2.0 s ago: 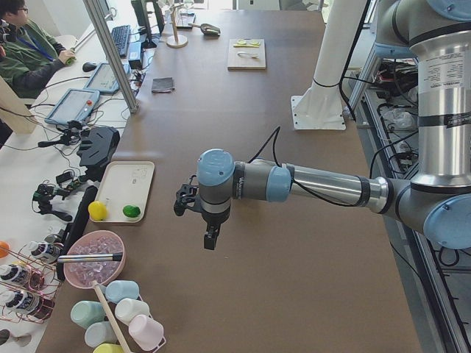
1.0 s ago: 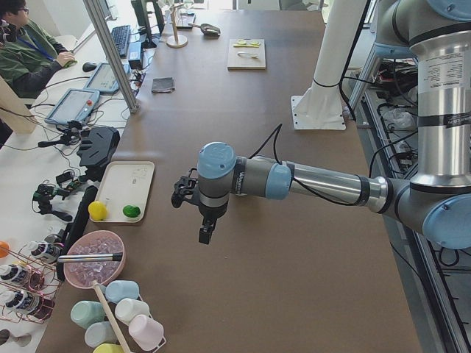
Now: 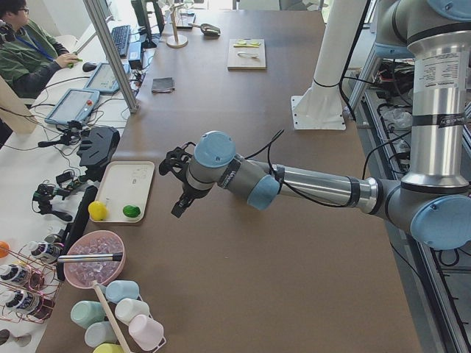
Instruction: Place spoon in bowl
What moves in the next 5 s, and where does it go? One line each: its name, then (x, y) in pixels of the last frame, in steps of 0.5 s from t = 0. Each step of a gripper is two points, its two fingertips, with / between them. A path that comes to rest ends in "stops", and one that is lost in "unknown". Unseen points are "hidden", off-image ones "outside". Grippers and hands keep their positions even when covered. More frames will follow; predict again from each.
robot's left gripper: (179, 213)/(195, 192) (199, 201)/(209, 179) (217, 204)/(225, 184) (231, 202)/(238, 185) (235, 194)/(237, 190) (228, 173)/(229, 172) (226, 133)/(226, 132) (233, 116)/(233, 115) (229, 112)/(231, 104) (206, 128)/(211, 111) (186, 185)/(196, 166)
robot's right gripper: outside (231, 17)/(233, 12) (233, 32)/(235, 27) (233, 35)/(236, 30) (233, 35)/(236, 30) (233, 35)/(236, 30) (233, 35)/(236, 30) (233, 36)/(236, 30) (233, 36)/(235, 30) (234, 36)/(236, 31) (238, 43)/(241, 38)

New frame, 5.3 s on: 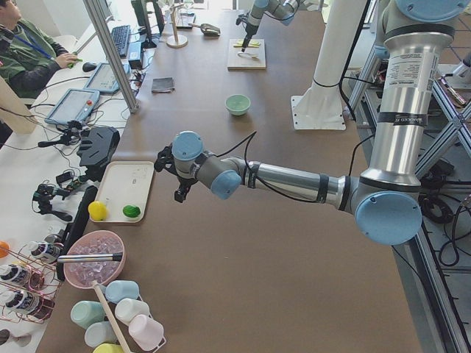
white spoon: (249, 54) (248, 56) (246, 57) (245, 58) (240, 71) (237, 83) (236, 91) (235, 99) stops
robot's left gripper: (183, 198)/(195, 178) (184, 200)/(195, 180) (185, 201)/(196, 181) (185, 201)/(196, 181) (185, 201)/(196, 181) (185, 201)/(196, 181) (185, 201)/(196, 181) (186, 202)/(197, 182) (192, 218)/(203, 197) (199, 231)/(208, 209) (199, 239)/(210, 215)
robot's right gripper: (241, 50)/(244, 44) (243, 54)/(246, 48) (244, 53)/(244, 52) (240, 56)/(241, 55) (233, 69)/(234, 68) (228, 87)/(230, 85) (227, 89)/(231, 87) (221, 84)/(230, 77) (215, 66)/(221, 57) (214, 44)/(215, 34) (218, 24)/(217, 15)

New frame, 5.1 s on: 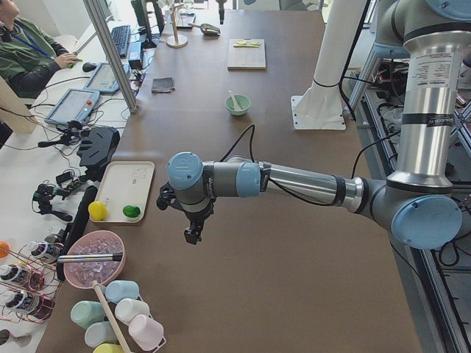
robot's right gripper: (219, 22)/(219, 13) (233, 7)/outside (244, 3)/outside stops

